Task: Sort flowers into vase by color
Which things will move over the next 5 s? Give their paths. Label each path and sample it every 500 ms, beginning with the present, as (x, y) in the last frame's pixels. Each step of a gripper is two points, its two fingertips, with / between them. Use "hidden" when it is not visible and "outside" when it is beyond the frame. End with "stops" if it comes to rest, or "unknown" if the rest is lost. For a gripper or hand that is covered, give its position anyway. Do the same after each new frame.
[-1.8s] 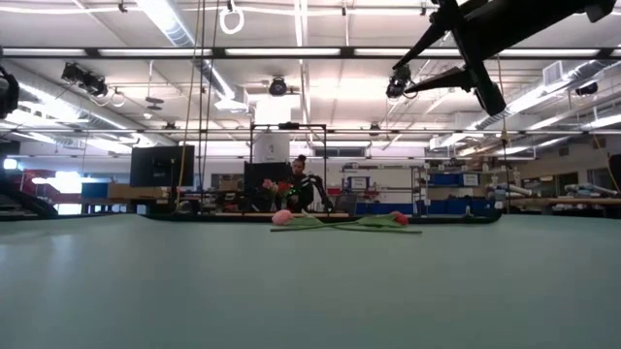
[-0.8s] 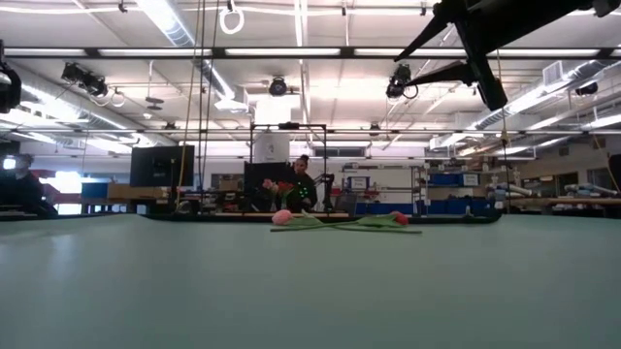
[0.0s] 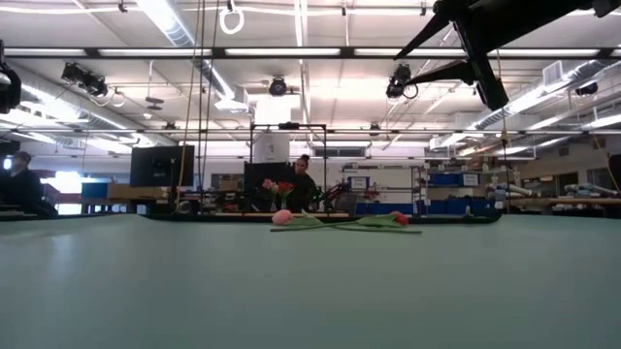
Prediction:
robot's left gripper: outside outside outside outside outside outside outside outside outside (183, 49)/(192, 23) (194, 75)/(208, 55)
robot's right gripper: (394, 60)/(405, 84) (395, 60)/(406, 84) (395, 59)/(406, 84) (394, 59)/(406, 84) (389, 42)/(401, 73) (385, 30)/(395, 62) (385, 29)/(395, 61) (387, 46)/(399, 77) (361, 113)/(378, 135) (345, 190)/(364, 202) (348, 215)/(366, 223)

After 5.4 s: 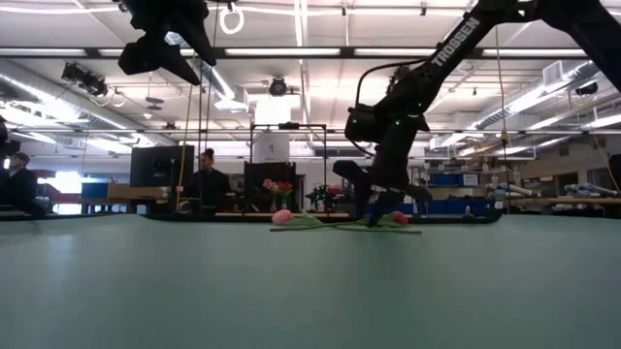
red tulip: (355, 223) (351, 222) (300, 137) (273, 54) (267, 40) (268, 36) (265, 33) (244, 25) (223, 17) (47, 2) hidden
robot's left gripper: (198, 83)/(212, 65) (198, 83)/(213, 65) (220, 67)/(233, 46) (272, 36)/(281, 11) (284, 43)/(295, 18) (273, 34)/(282, 13) (269, 34)/(279, 15) (279, 37)/(286, 25) (261, 1)/(261, 1) outside outside
robot's right gripper: (357, 220)/(369, 225) (353, 219)/(355, 220) (302, 128)/(303, 129) (272, 23)/(273, 25) (273, 7)/(273, 9) (275, 1)/(275, 3) (278, 11)/(278, 12) (278, 8)/(278, 10) outside/(277, 22) (271, 26)/(280, 52) (277, 12)/(290, 40)

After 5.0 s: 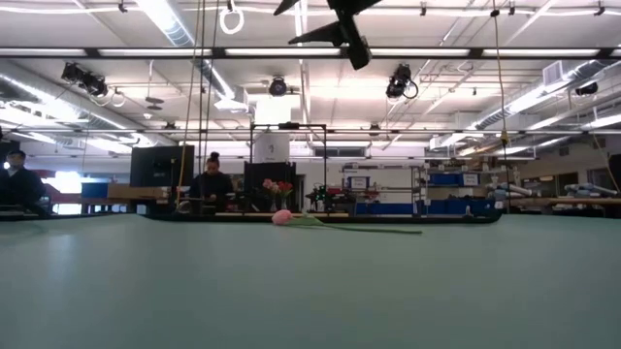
robot's right gripper: (277, 12)/(290, 40) (279, 12)/(292, 41) (280, 23)/(295, 51) (277, 27)/(291, 55) (271, 20)/(286, 50) (269, 18)/(284, 49) (269, 18)/(284, 49) (269, 27)/(284, 56) (258, 71)/(276, 97) (278, 150)/(298, 164) (312, 178)/(330, 187)

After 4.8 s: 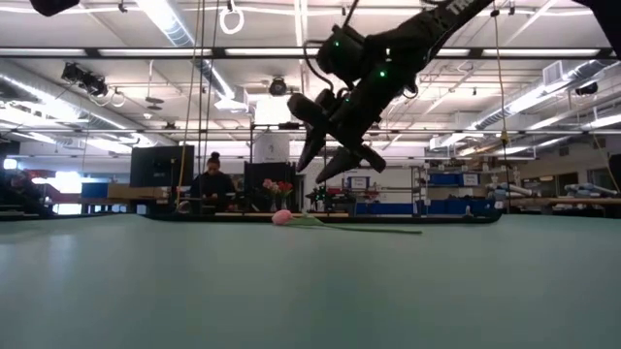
pink tulip: (328, 224) (328, 224) (326, 224) (326, 224) (287, 108) (259, 26) (251, 6) (249, 3) hidden hidden hidden
robot's right gripper: (297, 168)/(316, 179) (326, 187)/(341, 194) (320, 226)/(336, 231) (323, 227)/(324, 227) (281, 125)/(281, 125) (254, 11)/(254, 11) outside outside outside/(254, 8) outside/(270, 16) outside/(289, 14)

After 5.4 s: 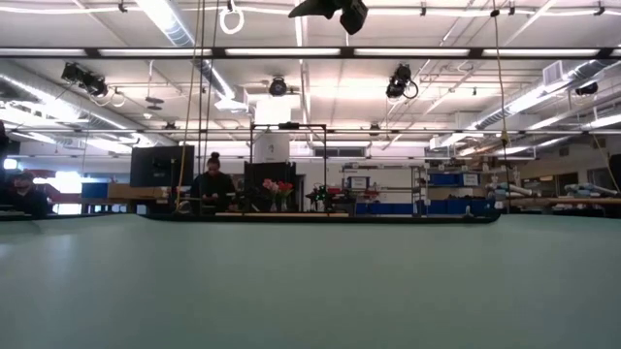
robot's right gripper: outside/(291, 13) outside/(290, 20) (270, 4)/(288, 24) (266, 11)/(283, 31) (258, 7)/(275, 29) (249, 11)/(264, 34) (247, 12)/(261, 36) (244, 15)/(259, 40) outside/(249, 26) outside outside

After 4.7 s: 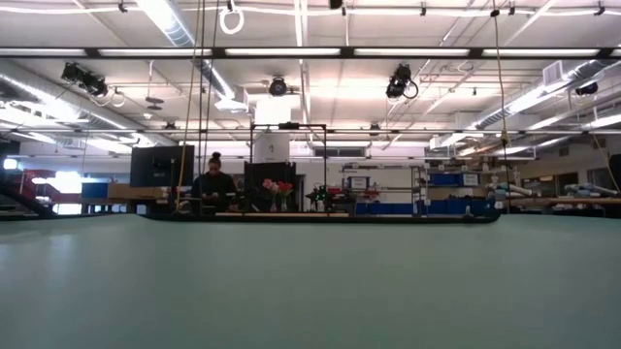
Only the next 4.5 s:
robot's left gripper: outside outside outside outside (156, 34)/(156, 34) (149, 54)/(149, 54) (149, 78)/(149, 78) (152, 89)/(152, 89) stops
robot's right gripper: outside outside outside outside (472, 14)/(472, 14) (493, 38)/(493, 38) (491, 53)/(490, 53) (491, 68)/(491, 69) stops

